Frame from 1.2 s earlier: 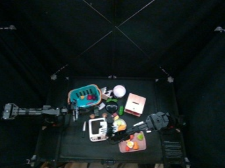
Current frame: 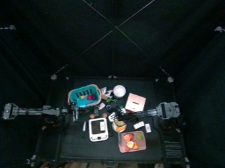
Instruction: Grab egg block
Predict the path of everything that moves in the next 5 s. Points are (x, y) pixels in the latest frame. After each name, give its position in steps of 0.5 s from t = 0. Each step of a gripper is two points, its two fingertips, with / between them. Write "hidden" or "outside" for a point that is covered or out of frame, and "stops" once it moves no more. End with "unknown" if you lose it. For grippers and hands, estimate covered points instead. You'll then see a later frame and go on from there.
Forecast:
robot's right gripper: (108, 116)/(115, 112) (109, 117)/(115, 114) (110, 118)/(117, 115) (112, 120)/(119, 117) (113, 122)/(119, 119) (112, 118)/(119, 116) (112, 118)/(119, 116) (114, 118)/(122, 116) (112, 118)/(119, 116) stops

